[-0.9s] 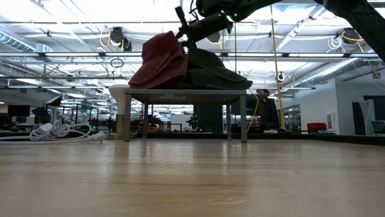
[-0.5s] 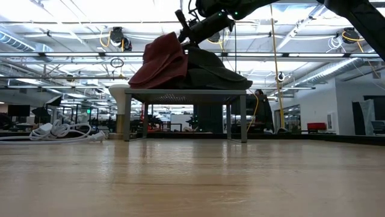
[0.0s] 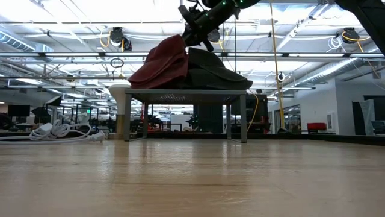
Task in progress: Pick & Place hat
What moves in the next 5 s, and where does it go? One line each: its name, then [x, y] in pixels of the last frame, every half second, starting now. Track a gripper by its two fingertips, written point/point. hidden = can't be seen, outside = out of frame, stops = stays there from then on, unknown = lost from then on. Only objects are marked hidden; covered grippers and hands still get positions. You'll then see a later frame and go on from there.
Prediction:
robot's left gripper: outside outside outside outside outside outside outside [104, 7]/outside [104, 26]/[98, 13] [107, 37]/[101, 25] [108, 43]/[103, 32]
robot's right gripper: [177, 46]/[177, 46] [180, 52]/[180, 52] [176, 63]/[176, 64] [174, 55]/[179, 58] [178, 32]/[185, 36] outside/[188, 6] outside [231, 1]/[230, 17] [268, 37]/[264, 51] [280, 50]/[275, 62] [286, 65]/[283, 75]

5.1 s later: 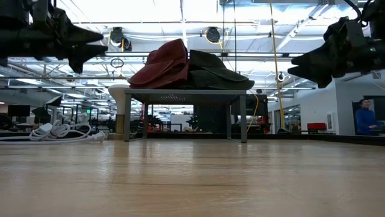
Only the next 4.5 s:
robot's left gripper: [108, 47]/[103, 36] [108, 60]/[105, 50] [107, 66]/[105, 56] [107, 67]/[106, 59] stops
robot's right gripper: [288, 68]/[285, 77] [299, 81]/[298, 87] [291, 78]/[292, 83] [286, 81]/[287, 84] [285, 87]/[287, 90] stops

